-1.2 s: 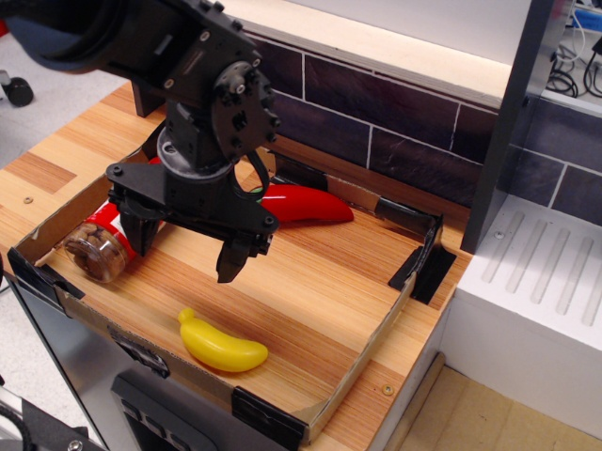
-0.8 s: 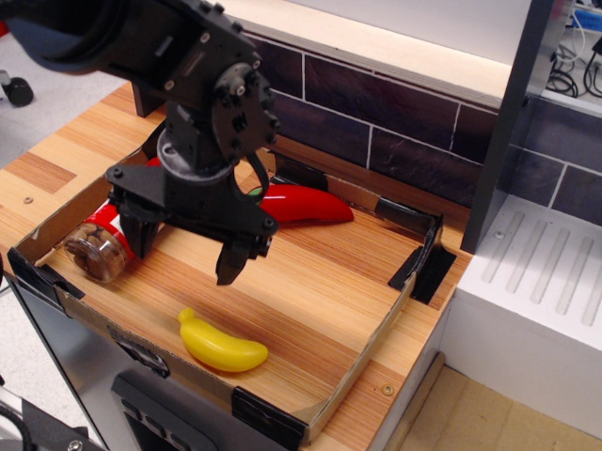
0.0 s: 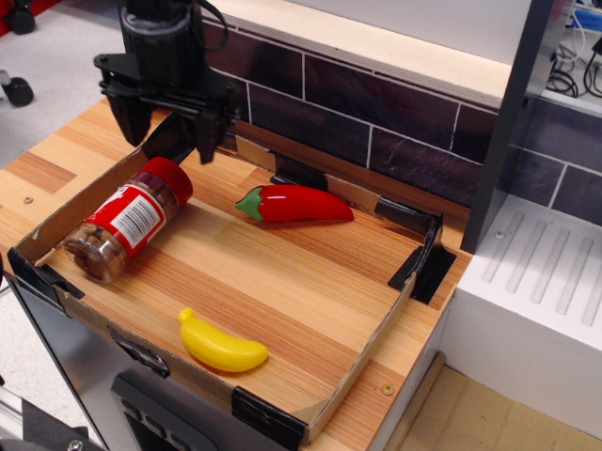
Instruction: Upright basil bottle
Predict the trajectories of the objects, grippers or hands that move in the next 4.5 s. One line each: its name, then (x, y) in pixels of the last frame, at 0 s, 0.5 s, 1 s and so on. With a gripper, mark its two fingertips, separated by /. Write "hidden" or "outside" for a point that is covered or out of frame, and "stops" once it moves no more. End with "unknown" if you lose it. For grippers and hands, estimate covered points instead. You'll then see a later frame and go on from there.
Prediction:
basil bottle with red cap: (129, 220) (129, 220) (127, 220) (125, 220) (128, 217) (131, 200) (133, 161) (141, 149) (152, 153) (150, 157)
black robot gripper: (135, 144)/(206, 162) (136, 144)/(199, 168) (131, 164)/(190, 191) (132, 183)/(189, 210) (134, 181)/(192, 207) (130, 159)/(189, 182) (115, 112)/(176, 132) (111, 100)/(174, 118) (117, 98)/(181, 115) (111, 72)/(181, 86)

